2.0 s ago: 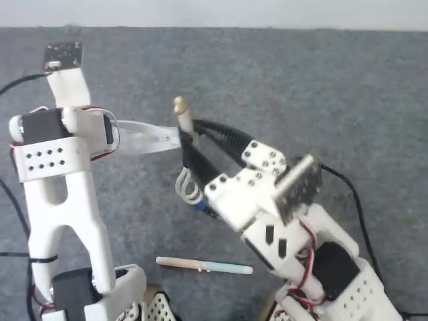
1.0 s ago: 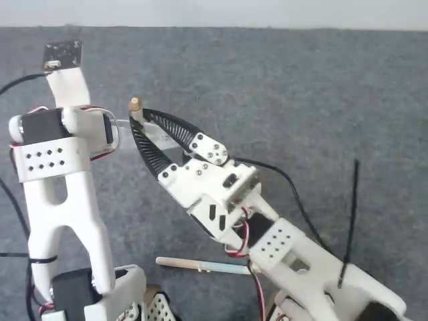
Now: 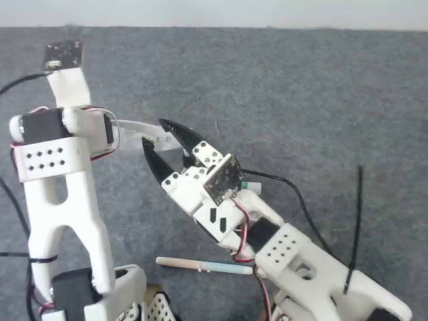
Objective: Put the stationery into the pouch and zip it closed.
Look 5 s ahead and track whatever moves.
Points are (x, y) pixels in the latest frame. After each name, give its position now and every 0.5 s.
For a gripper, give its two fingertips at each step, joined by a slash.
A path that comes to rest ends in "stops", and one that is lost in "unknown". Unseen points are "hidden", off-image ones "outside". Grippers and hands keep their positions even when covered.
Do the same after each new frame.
translucent white zipper pouch: (137, 137) (134, 136) (131, 135) (126, 133) (119, 133) (115, 132) stops
beige pen: (139, 138) (131, 138) (124, 138) (115, 136) (105, 136) (100, 136) stops
left gripper: (96, 134)/(100, 134) (93, 133)/(97, 133) (89, 133)/(94, 133) (81, 133)/(85, 132) (73, 134)/(78, 133) (70, 134)/(74, 133) stops
right gripper: (143, 138)/(159, 120) (168, 142)/(185, 125) (197, 146)/(215, 131) (209, 165)/(228, 148) (213, 178)/(230, 161) (217, 187)/(232, 170) (220, 191)/(235, 175) (225, 192)/(238, 176) (226, 192)/(235, 179) (225, 190)/(235, 177) (220, 182)/(230, 169)

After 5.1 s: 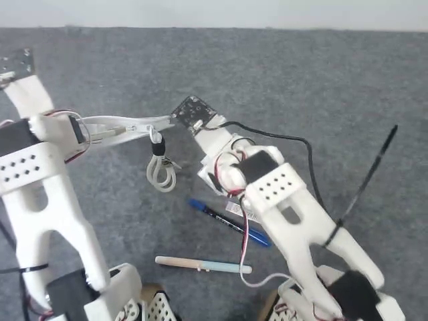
translucent white zipper pouch: (115, 132) (115, 132) (123, 132) (130, 132) (137, 131) (143, 131) (143, 131) (143, 131) (144, 130) (143, 130) (138, 130)
beige pen: (99, 136) (99, 136) (114, 132) (120, 131) (126, 131) (131, 130) hidden hidden hidden (129, 131) (124, 131)
green and white glue stick: hidden (215, 167) (201, 168) (186, 159) (170, 151) (155, 140) (146, 123) (149, 120) (144, 126) (141, 130) (139, 129)
left gripper: (70, 134)/(74, 133) (70, 135)/(74, 134) (82, 134)/(87, 134) (91, 135)/(96, 134) (100, 135)/(105, 135) (107, 135)/(112, 135) (107, 135)/(112, 135) (107, 135)/(112, 135) (108, 135)/(113, 135) (107, 135)/(112, 135) (102, 136)/(106, 135)
right gripper: (219, 181)/(229, 168) (203, 169)/(214, 158) (187, 167)/(202, 156) (170, 159)/(187, 146) (154, 151)/(172, 135) (139, 140)/(158, 123) (131, 122)/(149, 107) (138, 117)/(155, 105) (144, 122)/(162, 107) (153, 127)/(171, 110) (167, 137)/(184, 121)

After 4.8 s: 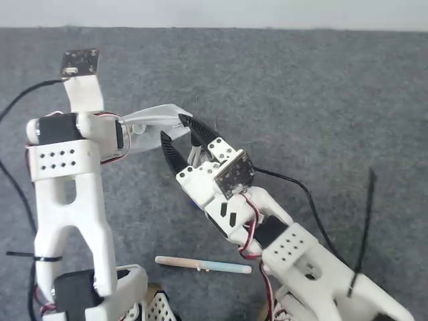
translucent white zipper pouch: (141, 130) (134, 131) (129, 133) (124, 135) (121, 136) (121, 136) (121, 136) (121, 136) (121, 136) (121, 136) (125, 135)
beige pen: (127, 131) (120, 132) (115, 133) (110, 133) (108, 134) (108, 134) (108, 134) (108, 134) (108, 134) (108, 134) (111, 134)
green and white glue stick: (140, 130) (136, 129) (133, 131) stops
flat white case with barcode: hidden hidden hidden hidden hidden hidden hidden hidden hidden (186, 191) (175, 192)
left gripper: (105, 135)/(110, 135) (97, 136)/(102, 136) (90, 137)/(94, 136) (82, 138)/(87, 136) (79, 138)/(83, 136) (78, 138)/(83, 136) (78, 138)/(83, 136) (78, 138)/(83, 136) (78, 138)/(83, 136) (78, 138)/(83, 136) (83, 137)/(88, 136)
right gripper: (161, 131)/(179, 114) (176, 146)/(193, 130) (190, 167)/(207, 150) (205, 188)/(221, 171) (217, 201)/(232, 184) (221, 204)/(231, 191) (219, 204)/(227, 192) (209, 202)/(217, 190) (191, 200)/(200, 189) (172, 193)/(182, 182) (155, 188)/(167, 177)

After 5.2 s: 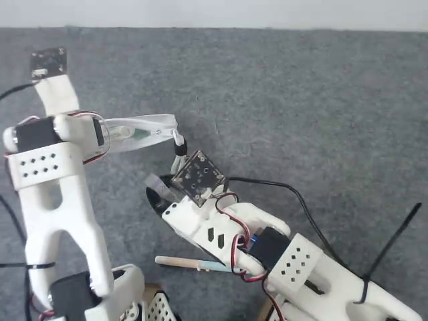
translucent white zipper pouch: (127, 134) (130, 134) (132, 133) (135, 132) (135, 132) (135, 132) (135, 132) (134, 132) (126, 132) (114, 137) (114, 137)
beige pen: (114, 134) (117, 134) (120, 133) (123, 133) hidden hidden hidden hidden hidden hidden hidden
green and white glue stick: (134, 133) (135, 133) (136, 133) (138, 132) hidden hidden hidden hidden hidden (120, 136) (120, 136)
flat white case with barcode: (167, 193) (166, 179) (165, 166) (165, 153) (156, 147) (147, 142) (138, 136) (136, 136) (124, 134) (108, 136) (107, 136)
left gripper: (86, 136)/(91, 136) (90, 137)/(95, 136) (93, 137)/(98, 136) (97, 137)/(102, 136) (97, 137)/(102, 137) (97, 138)/(102, 137) (98, 138)/(102, 137) (96, 138)/(101, 137) (85, 137)/(90, 136) (70, 140)/(74, 138) (70, 140)/(74, 138)
right gripper: (148, 189)/(160, 177) (148, 175)/(160, 163) (147, 161)/(160, 148) (146, 147)/(160, 133) (145, 140)/(160, 125) (144, 132)/(161, 116) (142, 125)/(162, 108) (148, 134)/(166, 116) (165, 150)/(183, 133) (179, 176)/(198, 158) (198, 208)/(213, 190)

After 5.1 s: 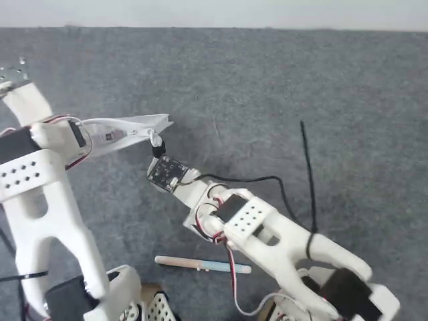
translucent white zipper pouch: (114, 137) (114, 137) (114, 137) (114, 137) (114, 137) (118, 136) (122, 135) (124, 135) (127, 134) stops
green and white glue stick: (120, 136) (120, 136) (120, 136) (120, 136) (120, 136) (126, 135) (130, 134) (132, 134) (135, 134) stops
flat white case with barcode: (107, 136) (107, 136) (107, 136) (107, 136) (107, 136) (113, 136) (117, 134) (119, 134) (122, 134) stops
blue marker: hidden hidden (225, 225) hidden hidden hidden (181, 199) (170, 183) (163, 166) (166, 149) (145, 130)
left gripper: (70, 140)/(74, 138) (70, 140)/(74, 138) (70, 140)/(74, 138) (70, 140)/(74, 138) (70, 140)/(74, 138) (77, 138)/(81, 136) (82, 136)/(86, 135) (84, 136)/(88, 135) (87, 136)/(92, 136) stops
right gripper: (202, 215)/(216, 197) (208, 220)/(218, 206) (209, 220)/(214, 213) (202, 220)/(207, 212) (186, 218)/(190, 210) (168, 205)/(173, 198) (155, 187)/(161, 180) (149, 173)/(157, 164) (146, 158)/(156, 149) (148, 145)/(159, 134) (133, 126)/(145, 118)

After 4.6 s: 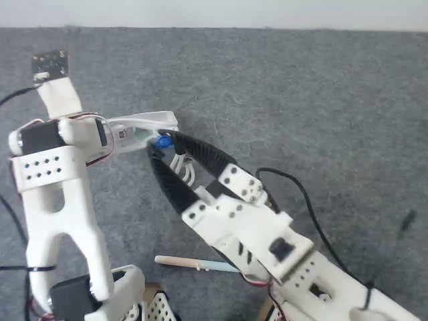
translucent white zipper pouch: (128, 134) (129, 134) (129, 133) (129, 132) (129, 131) (127, 131) (124, 132) (120, 132) stops
green and white glue stick: (136, 134) (136, 134) (136, 134) (136, 132) (136, 130) (134, 130) (131, 130) (127, 131) (122, 132) stops
flat white case with barcode: (123, 134) (123, 134) (123, 134) (123, 133) (123, 132) (121, 132) (118, 131) (114, 132) (110, 132) stops
blue marker: (167, 146) (145, 130) (144, 129) (137, 131) (131, 132) (130, 132) (127, 132) (122, 133) (118, 134) stops
left gripper: (89, 136)/(94, 136) (89, 136)/(94, 136) (89, 136)/(94, 136) (90, 136)/(94, 136) (90, 136)/(95, 136) (88, 136)/(93, 136) (84, 136)/(89, 135) (79, 136)/(84, 135) (74, 136)/(79, 135) stops
right gripper: (149, 143)/(160, 132) (133, 126)/(145, 118) (133, 127)/(144, 120) (137, 134)/(152, 118) (141, 141)/(159, 119) (156, 156)/(173, 133) (167, 195)/(184, 171) (173, 227)/(187, 203) (179, 255)/(189, 233) (189, 270)/(196, 252) (193, 267)/(195, 259)

